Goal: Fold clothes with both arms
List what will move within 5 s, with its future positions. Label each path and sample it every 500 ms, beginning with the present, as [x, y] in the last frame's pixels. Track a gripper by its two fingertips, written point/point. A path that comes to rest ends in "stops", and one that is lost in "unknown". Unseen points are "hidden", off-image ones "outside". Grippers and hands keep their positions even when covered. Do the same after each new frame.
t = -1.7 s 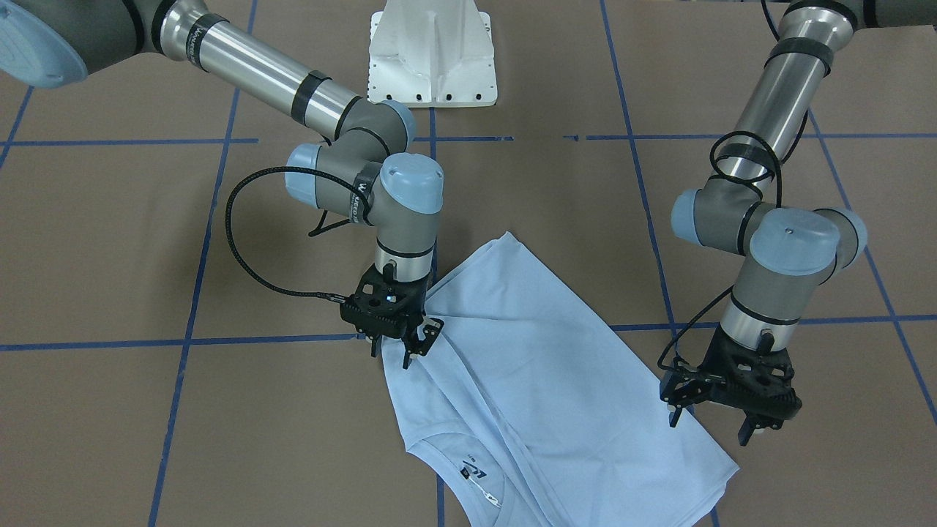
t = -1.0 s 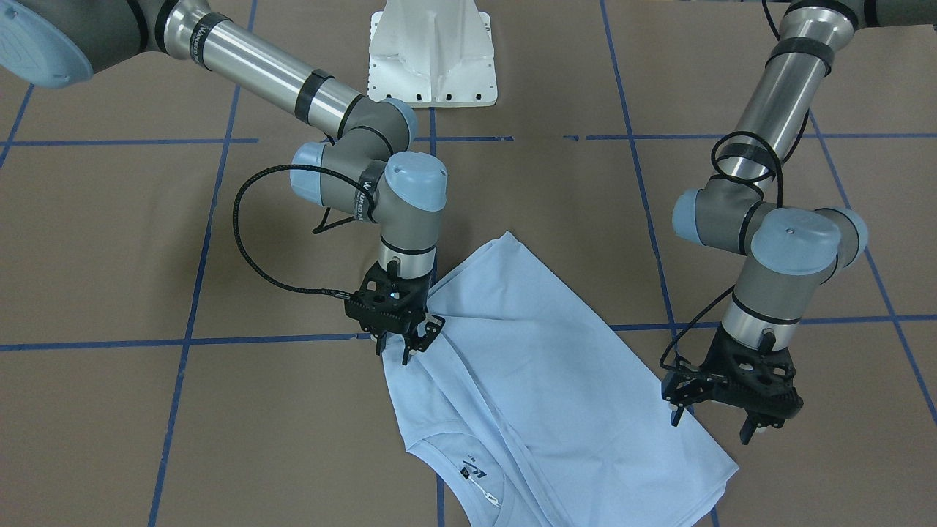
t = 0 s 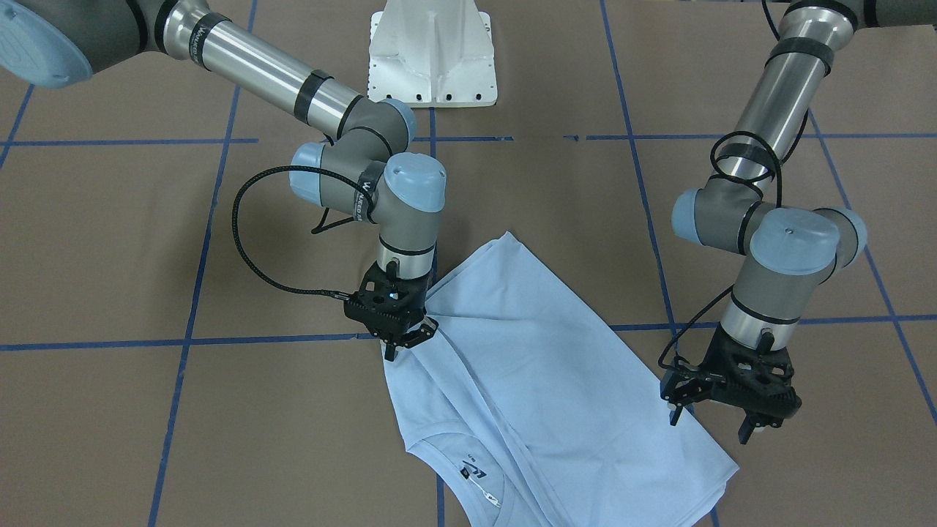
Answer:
light blue T-shirt: [543, 405] [543, 405] [543, 405] [543, 405] [543, 405] [543, 405] [543, 405] [543, 405] [531, 396] [509, 380] [488, 362]
robot's right gripper: [391, 363]/[391, 363] [390, 358]/[390, 358] [400, 363]/[375, 355] [398, 367]/[363, 355] [399, 369]/[367, 358] [399, 367]/[371, 358] [398, 366]/[377, 359] [389, 362]/[389, 362] [379, 356]/[379, 356] [371, 313]/[371, 313] [376, 230]/[376, 230]

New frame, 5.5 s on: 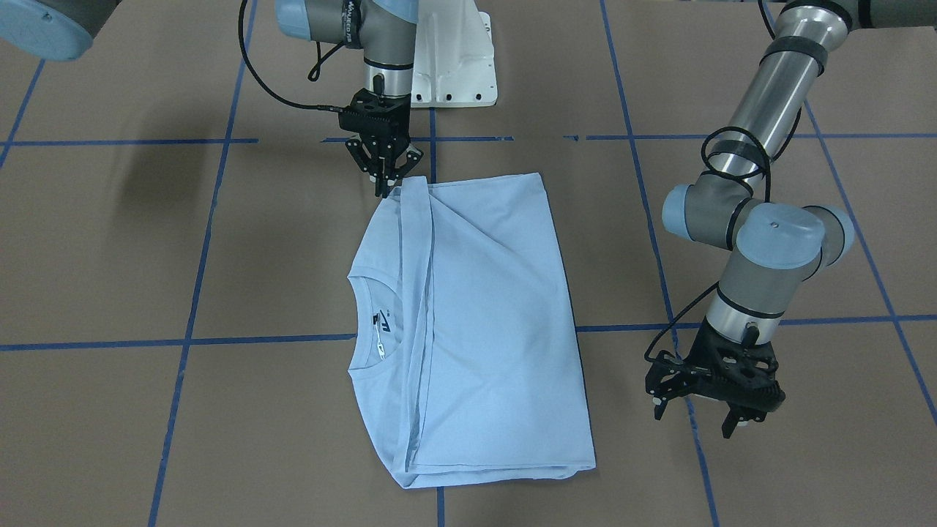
light blue T-shirt: [474, 332] [474, 332] [474, 332] [474, 332] [474, 332] [474, 332] [474, 332] [474, 332] [474, 332] [464, 325] [451, 316]
robot's right gripper: [384, 201]/[383, 201] [403, 198]/[365, 195] [421, 186]/[375, 189] [431, 184]/[391, 191] [431, 185]/[395, 192] [425, 188]/[403, 192] [423, 188]/[407, 192] [423, 188]/[408, 192] [412, 195]/[409, 196] [378, 195]/[375, 196] [368, 176]/[363, 176]

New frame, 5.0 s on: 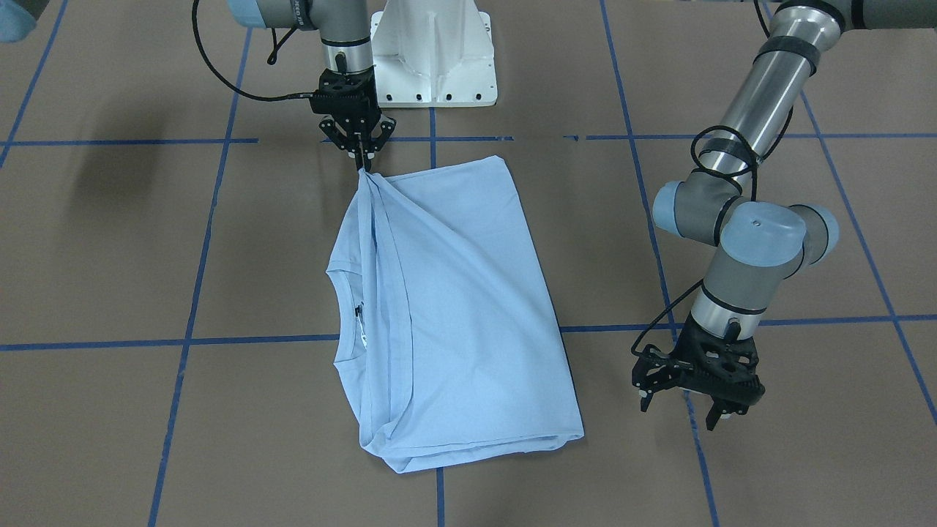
robot's right gripper: [367, 177]/[363, 177] [378, 184]/[346, 183] [383, 195]/[334, 201] [399, 206]/[360, 214] [394, 209]/[362, 216] [387, 213]/[359, 220] [385, 212]/[360, 218] [380, 212]/[366, 216] [371, 215]/[371, 215] [337, 216]/[337, 216] [336, 208]/[332, 208]

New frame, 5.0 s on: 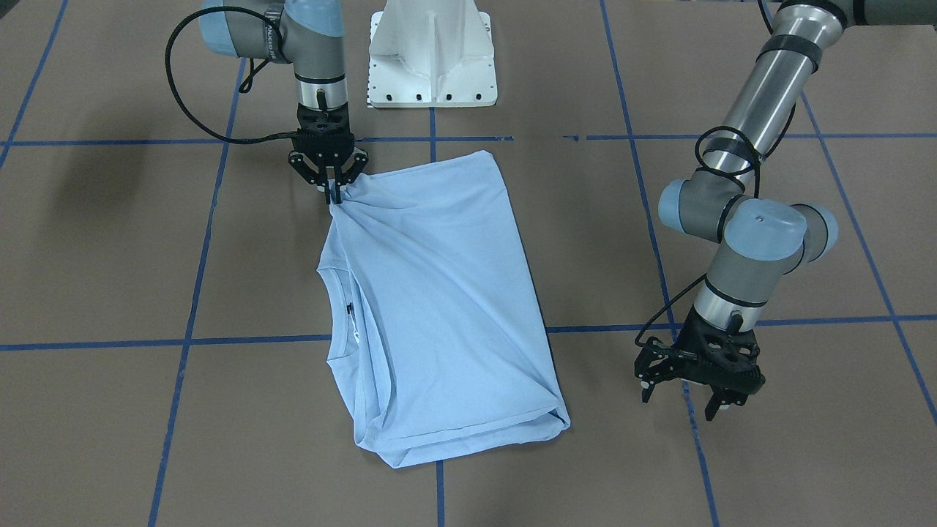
robot's left gripper: [704, 416]/[646, 399] [691, 411]/[634, 394] [628, 355]/[576, 340] [560, 235]/[516, 219] [516, 175]/[480, 171] [498, 172]/[473, 172] [496, 169]/[472, 170] [494, 167]/[470, 167] [484, 167]/[476, 167] [477, 165]/[476, 166] [476, 165]/[474, 165]
robot's right gripper: [334, 208]/[333, 208] [359, 203]/[318, 206] [371, 201]/[319, 209] [360, 203]/[313, 211] [351, 207]/[306, 214] [349, 211]/[304, 218] [348, 214]/[304, 220] [348, 217]/[304, 222] [345, 225]/[301, 229] [338, 241]/[305, 236] [351, 260]/[317, 249]

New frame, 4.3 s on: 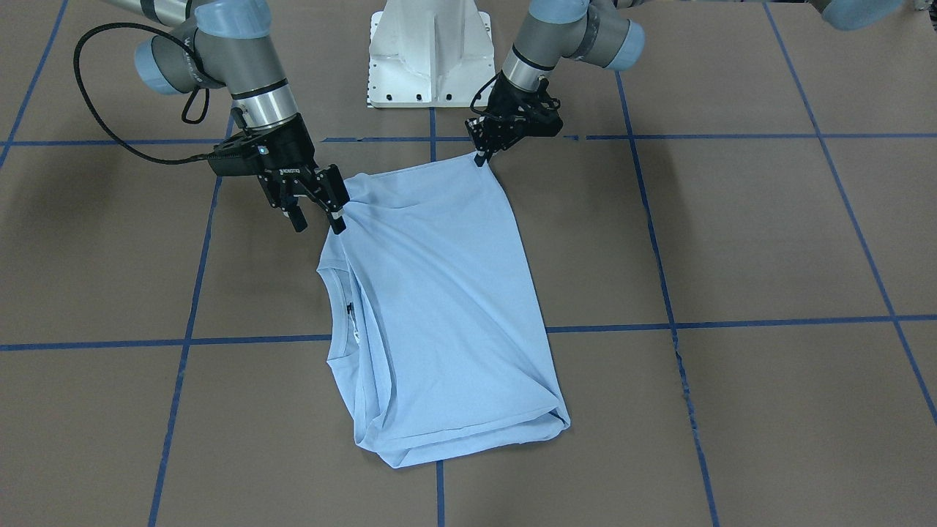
robot's right gripper: [341, 234]/[303, 234] [344, 252]/[310, 242] [349, 259]/[314, 246] [348, 250]/[313, 236] [352, 244]/[319, 232] [352, 242]/[322, 231] [347, 242]/[329, 236] [344, 233]/[339, 232] [339, 229]/[338, 228] [344, 242]/[327, 236] [349, 243]/[323, 234]

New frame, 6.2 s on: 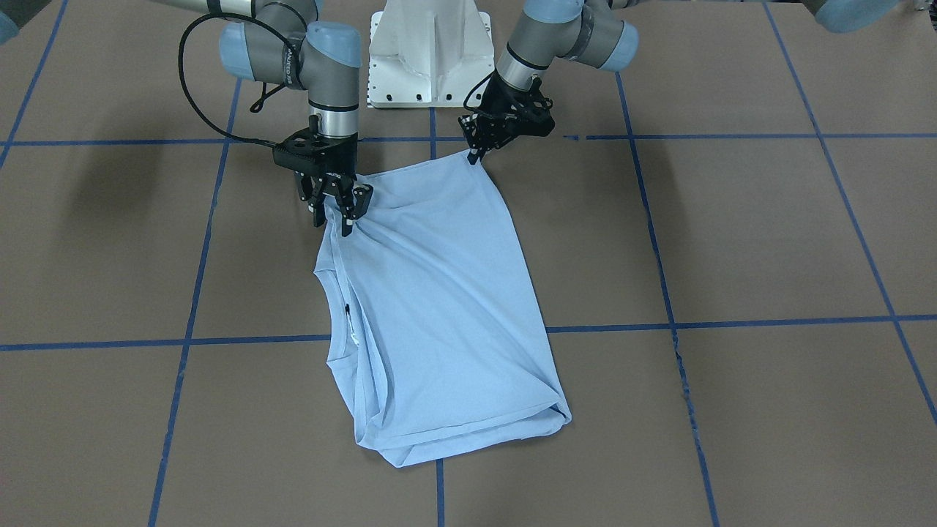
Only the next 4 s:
light blue T-shirt: [438, 312] [438, 312] [438, 312] [437, 294] [435, 259] [432, 225] [435, 237] [438, 264] [441, 283]
robot's left gripper: [472, 164]/[471, 164] [472, 163]/[470, 163] [471, 163]/[470, 163] [471, 161]/[469, 161] [469, 116]/[468, 115] [476, 59]/[474, 58] [497, 145]/[495, 145] [511, 225]/[508, 225] [521, 274]/[519, 274]
robot's right gripper: [346, 240]/[321, 231] [345, 240]/[322, 231] [341, 237]/[330, 233] [338, 233]/[337, 232] [340, 196]/[339, 195] [336, 141]/[334, 141] [345, 182]/[344, 182] [362, 263]/[361, 262] [376, 321]/[374, 320]

